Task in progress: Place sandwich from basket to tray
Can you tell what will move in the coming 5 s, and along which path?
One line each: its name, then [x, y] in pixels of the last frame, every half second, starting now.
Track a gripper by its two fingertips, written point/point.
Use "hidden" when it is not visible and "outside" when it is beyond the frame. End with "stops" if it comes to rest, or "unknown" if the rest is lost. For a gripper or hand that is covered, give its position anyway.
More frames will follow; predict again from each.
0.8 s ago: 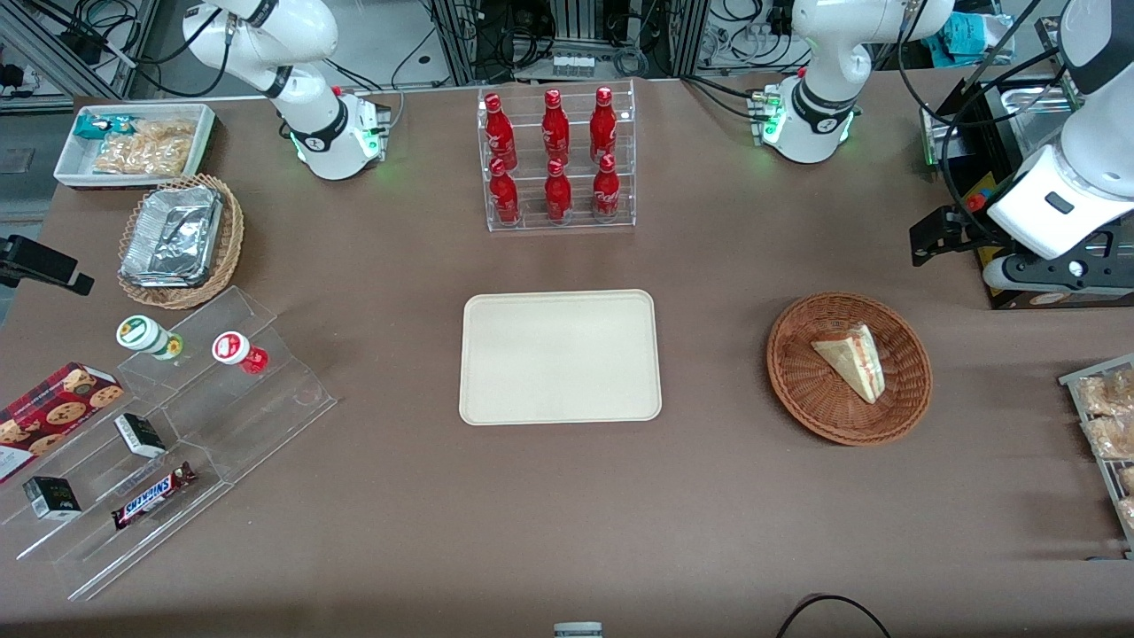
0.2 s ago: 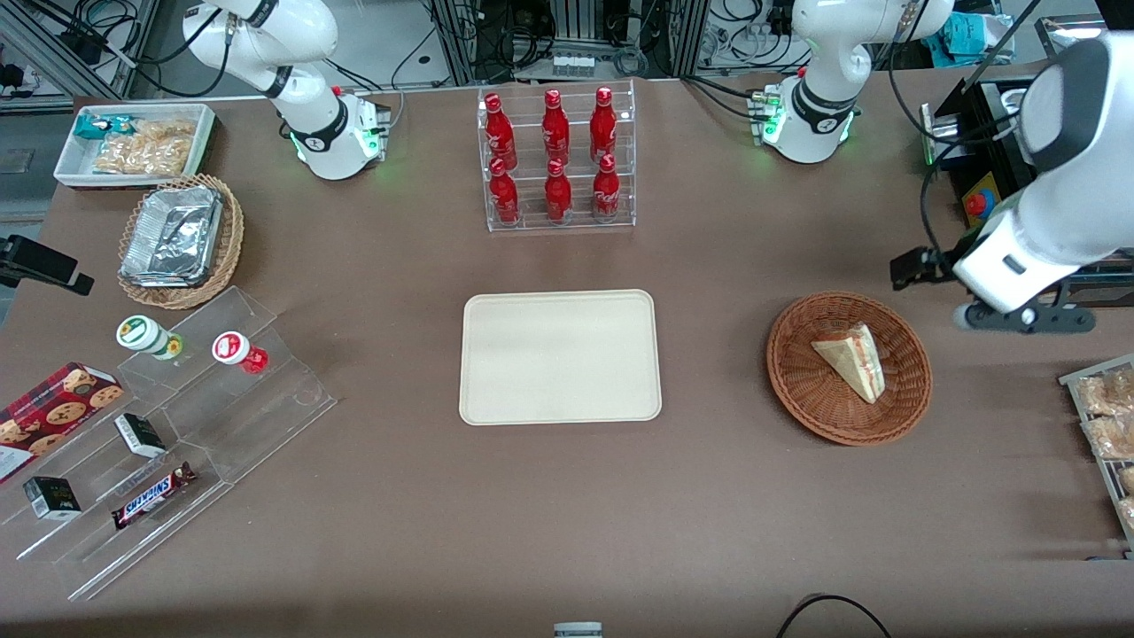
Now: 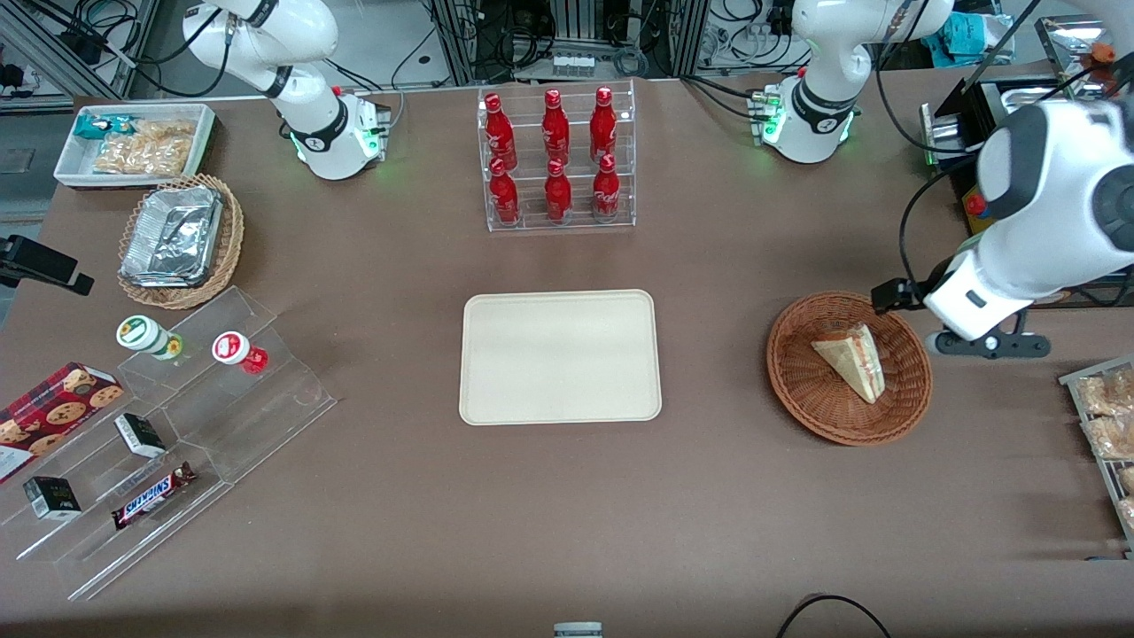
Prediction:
triangular sandwich: [852, 362] [852, 362] [852, 362] [852, 362] [845, 358] [813, 356] [706, 365] [608, 369] [558, 361] stops
gripper: [880, 309]/[942, 311] [857, 333]/[910, 332] [854, 346]/[895, 324] [844, 359]/[872, 326] [849, 355]/[857, 343] [816, 338]/[823, 335] [707, 338]/[715, 337] [601, 346]/[608, 345] [555, 340]/[562, 338] [553, 338]/[561, 336] [531, 344]/[568, 334]

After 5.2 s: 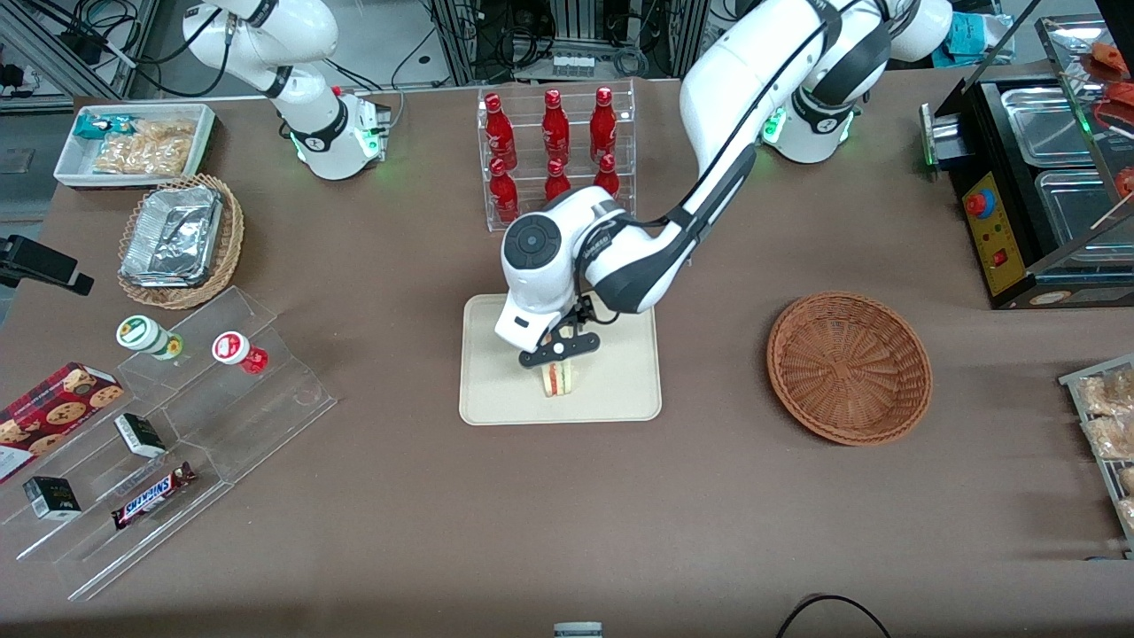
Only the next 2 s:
gripper: [531, 339]/[578, 326] [599, 350]/[647, 332] [695, 341]/[748, 328] [768, 293]/[827, 287] [850, 246]/[915, 251]

